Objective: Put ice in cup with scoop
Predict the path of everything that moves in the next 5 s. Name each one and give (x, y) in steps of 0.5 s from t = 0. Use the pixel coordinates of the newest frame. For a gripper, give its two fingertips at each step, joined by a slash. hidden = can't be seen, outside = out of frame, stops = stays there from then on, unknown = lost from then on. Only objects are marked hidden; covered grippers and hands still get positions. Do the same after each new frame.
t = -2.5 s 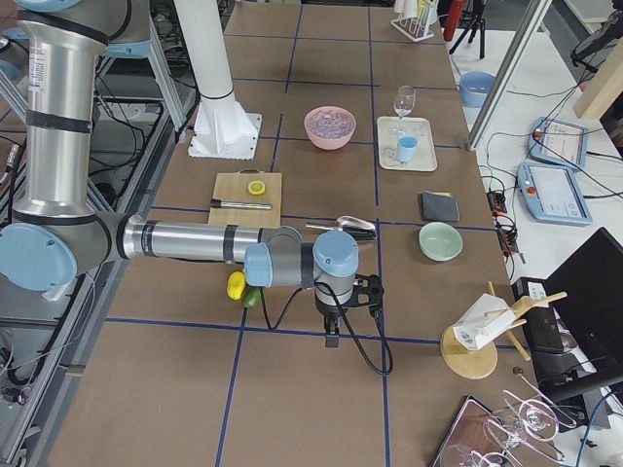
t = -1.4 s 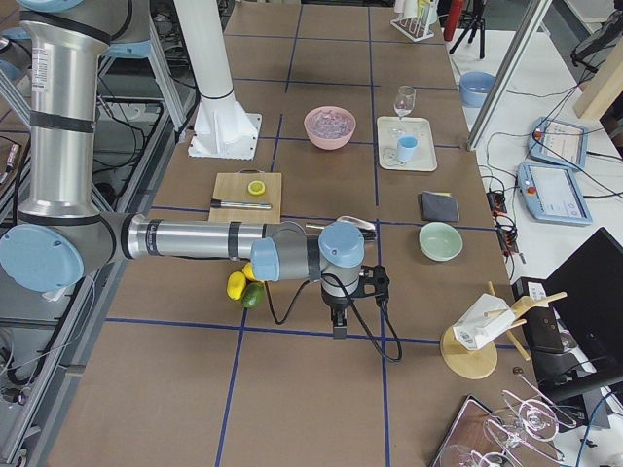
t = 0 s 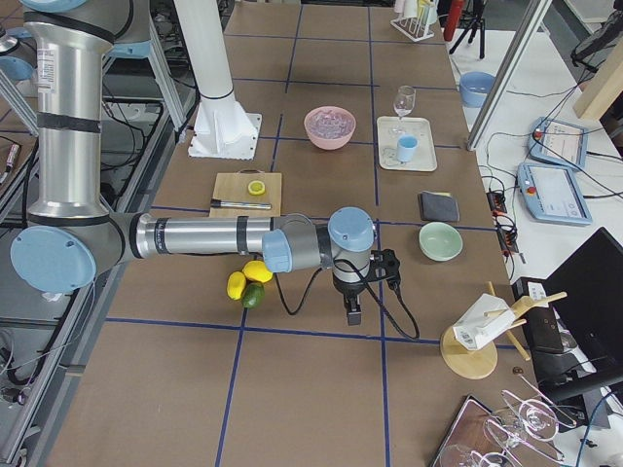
robot's left gripper: outside (374, 10)/(360, 17) (363, 43)/(346, 46) (357, 72)/(338, 72) (346, 99)/(326, 98) (341, 115)/(321, 115) (338, 120)/(317, 121) stops
robot's right gripper: (347, 287)/(352, 319) (350, 280)/(356, 311) (351, 274)/(359, 304) (350, 263)/(359, 292) (349, 246)/(357, 274) (347, 225)/(353, 252) (342, 205)/(345, 231) (324, 198)/(324, 220) (316, 212)/(314, 234) (312, 220)/(311, 237) (309, 227)/(309, 232)

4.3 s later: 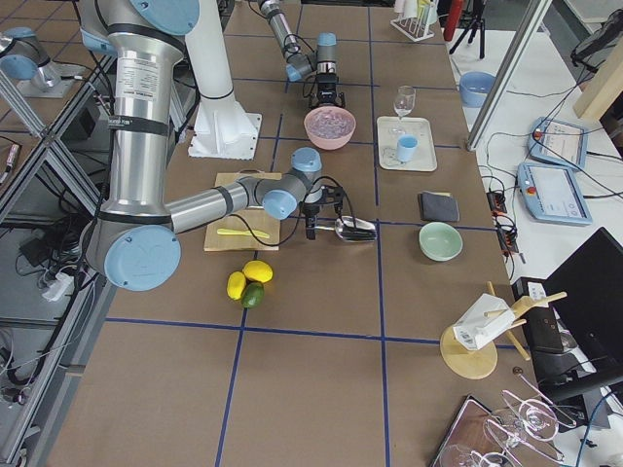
metal scoop: (349, 229) (349, 229) (350, 230) (351, 230) (351, 216) (350, 197) (343, 171) (336, 145) (329, 126) (321, 126) (314, 127)
robot's right gripper: (313, 219)/(313, 238) (310, 224)/(310, 234) (311, 228)/(311, 233) (313, 228)/(313, 233) (318, 221)/(318, 226) (314, 204)/(316, 208) (320, 186)/(325, 188) (320, 153)/(325, 155) (309, 132)/(314, 134) (298, 129)/(303, 130) (293, 126)/(298, 128)

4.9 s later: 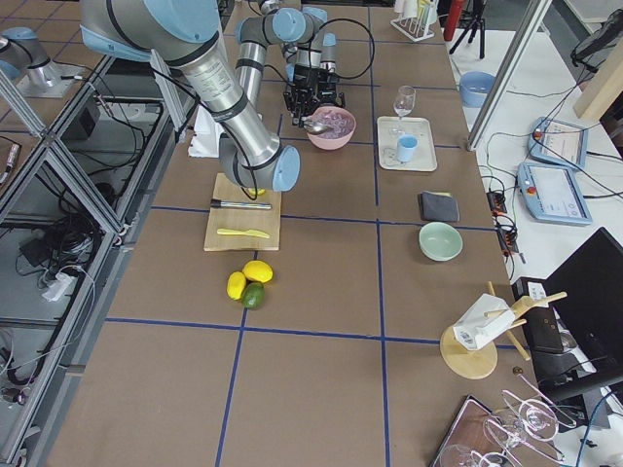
metal scoop: (314, 126) (313, 127) (315, 127) (318, 126) (320, 127) (322, 128) (322, 122) (332, 113) (354, 116) (383, 127) (390, 135)
robot's right gripper: (294, 126)/(299, 128) (293, 126)/(298, 127) (298, 130)/(303, 131) (302, 131)/(306, 133) (303, 135)/(307, 136) (304, 142)/(308, 143) (302, 139)/(307, 141) (307, 130)/(311, 132) (328, 133)/(332, 135) (357, 137)/(361, 139) (365, 146)/(370, 148)

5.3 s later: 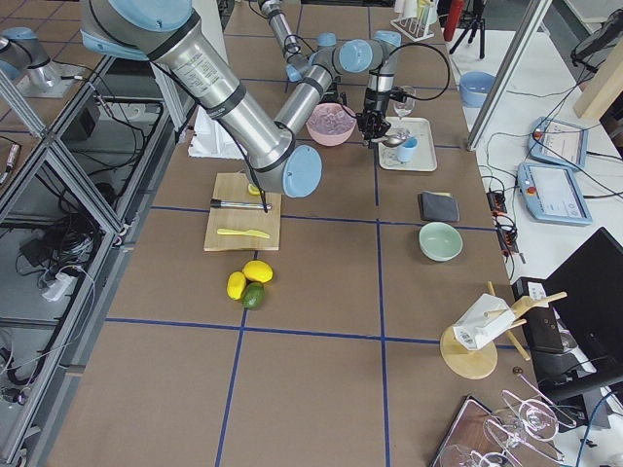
metal scoop: (391, 139) (391, 136) (391, 134) (391, 132) (395, 135) (399, 138) (392, 153) (371, 181) (350, 210) (340, 216) (331, 220)
robot's right gripper: (365, 146)/(370, 148) (366, 137)/(370, 139) (368, 132)/(373, 134) (369, 131)/(374, 132) (371, 127)/(376, 129) (376, 124)/(381, 126) (358, 151)/(360, 155) (334, 181)/(334, 186) (310, 207)/(309, 212) (295, 215)/(294, 220) (292, 218)/(291, 222)

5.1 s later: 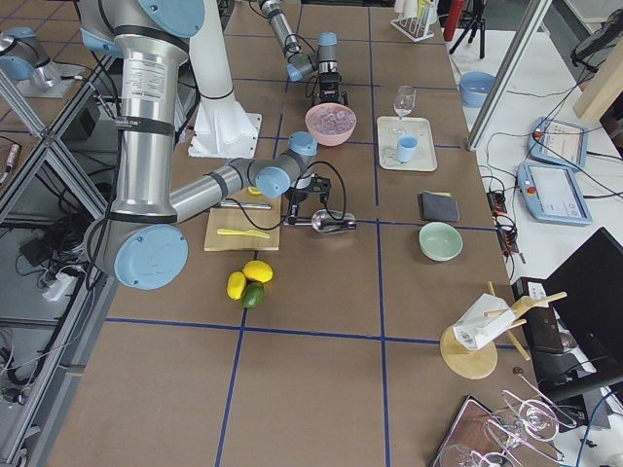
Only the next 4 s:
robot's left gripper: (341, 119)/(321, 120) (341, 119)/(321, 120) (349, 113)/(329, 115) (372, 89)/(353, 94) (390, 40)/(375, 47) outside outside outside outside
robot's right gripper: (292, 217)/(292, 223) (300, 204)/(297, 223) (325, 206)/(327, 228) (342, 244)/(350, 269) (327, 280)/(334, 311) (320, 284)/(325, 317) (318, 286)/(322, 319) (325, 288)/(330, 321) (328, 280)/(333, 313)

